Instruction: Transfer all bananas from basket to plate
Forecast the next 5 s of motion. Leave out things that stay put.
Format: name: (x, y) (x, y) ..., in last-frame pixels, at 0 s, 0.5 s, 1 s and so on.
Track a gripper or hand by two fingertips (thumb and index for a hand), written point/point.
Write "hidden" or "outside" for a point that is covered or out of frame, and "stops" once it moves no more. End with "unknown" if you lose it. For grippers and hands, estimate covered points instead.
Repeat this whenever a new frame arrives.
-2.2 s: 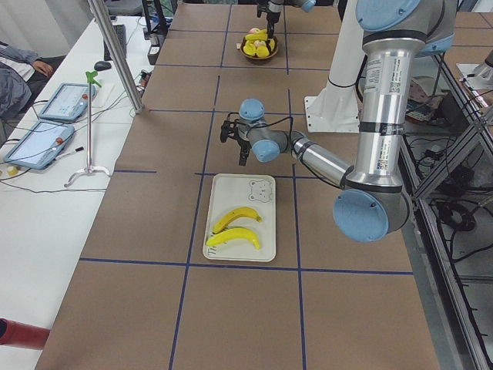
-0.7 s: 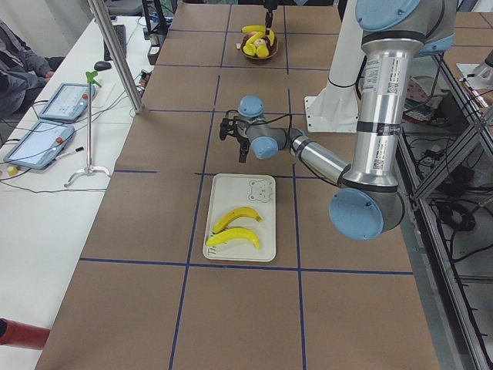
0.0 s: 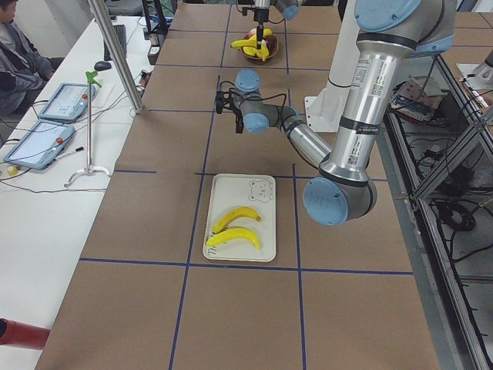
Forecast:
yellow banana: (250, 45) (253, 63) hidden hidden hidden (257, 86) (256, 89) (254, 93) (252, 97) (249, 112) (246, 128)
human hand on the right: outside (50, 74)/(54, 75) (49, 73)/(53, 75) (47, 69)/(52, 70) (45, 63)/(51, 64) (43, 57)/(50, 58) (42, 55)/(49, 56) (42, 53)/(49, 55) stops
robot's left gripper: (238, 130)/(239, 112) (240, 107)/(238, 88) (247, 95)/(244, 77) (249, 90)/(245, 72) (250, 91)/(247, 75) (251, 90)/(248, 78) (250, 88)/(249, 82) (250, 89)/(248, 82) (245, 99)/(244, 93) (246, 108)/(244, 102) (245, 123)/(242, 118)
robot's right gripper: (257, 48)/(257, 48) (260, 63)/(260, 64) (263, 80)/(263, 80) (264, 88)/(264, 88) (265, 89)/(264, 89) (265, 89)/(264, 89) (265, 89)/(264, 89) (264, 85)/(264, 86) (263, 80)/(263, 79) (266, 73)/(267, 70) (262, 65)/(264, 60)

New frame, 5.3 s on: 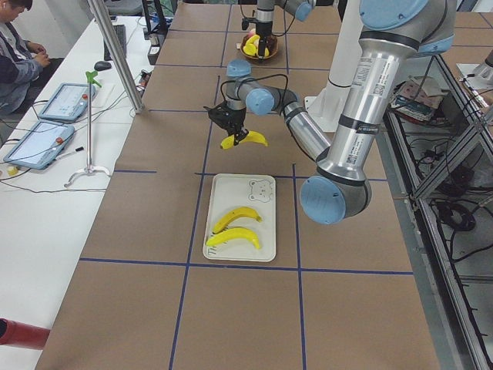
yellow banana: (244, 139) (240, 161) (236, 183) (233, 201) (233, 204) stops
human hand on the left: (44, 55)/(49, 60) (44, 54)/(49, 60) (43, 54)/(49, 60) (43, 54)/(49, 60) (43, 54)/(49, 60) (43, 54)/(49, 60) (48, 59)/(54, 63) (53, 63)/(58, 66) outside outside outside
human hand on the right: (39, 49)/(46, 52) (39, 49)/(46, 52) (39, 49)/(46, 52) (39, 49)/(46, 52) (39, 49)/(45, 52) (39, 49)/(45, 52) (54, 35)/(62, 35) (71, 20)/(81, 18) (65, 20)/(75, 21) (52, 25)/(60, 31) (44, 29)/(52, 36)
robot's left gripper: (236, 145)/(231, 140) (229, 173)/(224, 169) (224, 197)/(219, 192) (226, 211)/(220, 206) (228, 207)/(216, 195) (234, 176)/(220, 161) (247, 148)/(238, 132) (250, 126)/(246, 109) (249, 118)/(245, 101) stops
robot's right gripper: (259, 62)/(261, 55) (258, 60)/(260, 53) (258, 59)/(260, 53) (258, 59)/(260, 52) (258, 57)/(260, 50) (261, 48)/(259, 40) (263, 34)/(258, 25) (265, 24)/(258, 15) (265, 27)/(258, 19) (265, 31)/(257, 23) (268, 36)/(259, 28)

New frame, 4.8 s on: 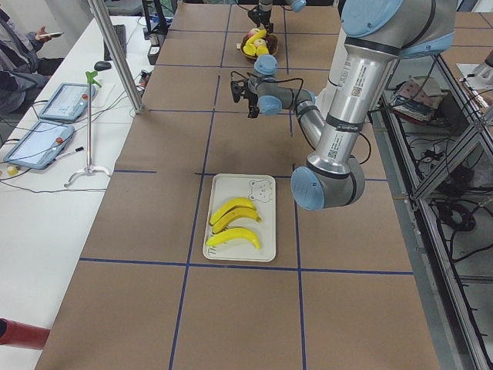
yellow banana: (257, 36) (256, 35) (255, 33) (254, 32) (249, 34) (244, 37) (241, 49) (243, 64) (249, 78) (252, 82) (253, 83)
robot's left gripper: (250, 117)/(246, 99) (249, 118)/(245, 101) (250, 119)/(246, 101) (250, 119)/(246, 102) (251, 119)/(247, 102) (251, 116)/(247, 99) (250, 109)/(247, 92) (248, 102)/(245, 84) (247, 91)/(241, 73) (245, 88)/(238, 71) (244, 91)/(237, 74)
robot's right gripper: (266, 34)/(258, 26) (268, 37)/(260, 29) (266, 36)/(262, 32) (265, 31)/(261, 27) (262, 30)/(257, 27) (253, 37)/(250, 34) (251, 52)/(249, 50) (253, 66)/(251, 65) (256, 81)/(255, 82) (259, 84)/(258, 85) (260, 83)/(258, 85)

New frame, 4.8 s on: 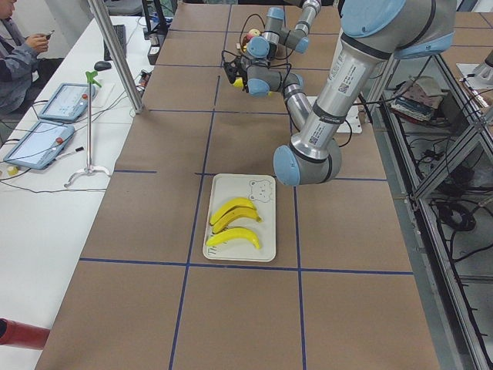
yellow banana: (253, 83) (253, 83) (253, 83) (253, 83) (253, 83) (253, 83) (252, 85) (251, 92) (248, 108) (245, 125) (241, 141)
human hand on the left: (42, 37)/(48, 40) (44, 45)/(49, 48) (45, 53)/(51, 57) (42, 55)/(47, 57) (18, 32)/(23, 28) (7, 22)/(12, 15) (6, 22)/(11, 15) (3, 22)/(8, 13) outside outside outside
human hand on the right: (42, 34)/(49, 37) (61, 30)/(68, 31) (80, 27)/(88, 26) (86, 24)/(93, 21) (40, 23)/(41, 16) (18, 23)/(17, 15) (19, 20)/(21, 13) (21, 15)/(27, 8) outside outside outside
robot's left gripper: (244, 90)/(237, 73) (245, 91)/(238, 76) (245, 90)/(239, 76) (246, 89)/(241, 76) (245, 87)/(242, 78) (244, 87)/(241, 79) (244, 88)/(241, 80) (243, 96)/(240, 88) (239, 111)/(237, 104) (235, 129)/(233, 122) (230, 150)/(228, 143)
robot's right gripper: (260, 84)/(258, 85) (260, 83)/(258, 85) (260, 83)/(259, 85) (261, 84)/(259, 85) (261, 84)/(259, 85) (261, 83)/(259, 85) (262, 80)/(259, 83) (262, 80)/(259, 82) (262, 75)/(261, 74) (254, 69)/(255, 64) (250, 62)/(249, 54)

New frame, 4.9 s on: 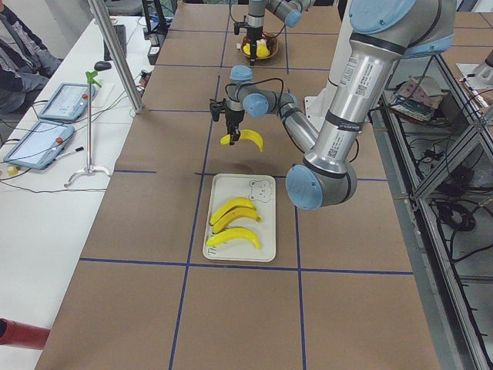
yellow banana: (243, 137) (236, 156) (236, 172) (236, 182) (236, 190) (235, 192) (235, 193) (235, 193) hidden hidden hidden
robot's left gripper: (232, 145)/(230, 138) (225, 165)/(223, 158) (224, 184)/(220, 178) (223, 192)/(218, 187) (225, 202)/(219, 197) (224, 200)/(218, 190) (222, 194)/(218, 180) (217, 214)/(222, 196) (214, 241)/(224, 219) (223, 269)/(231, 242) (233, 274)/(237, 246)
robot's right gripper: (251, 64)/(250, 57) (245, 50)/(242, 42) (244, 38)/(239, 31) (245, 33)/(240, 26) (245, 33)/(240, 26) (245, 32)/(240, 25) (245, 31)/(240, 24) (245, 26)/(239, 19) (247, 14)/(240, 8) (252, 4)/outside (261, 2)/outside

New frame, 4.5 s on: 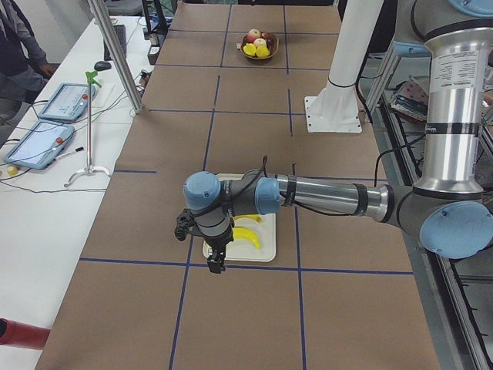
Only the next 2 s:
human hand on the right: (50, 74)/(56, 72) (53, 73)/(59, 71) (55, 73)/(62, 71) (67, 73)/(75, 72) (82, 75)/(91, 74)
robot's left gripper: (222, 269)/(230, 242) (232, 273)/(236, 245) (235, 279)/(239, 250) (237, 279)/(241, 251) (238, 280)/(243, 252)

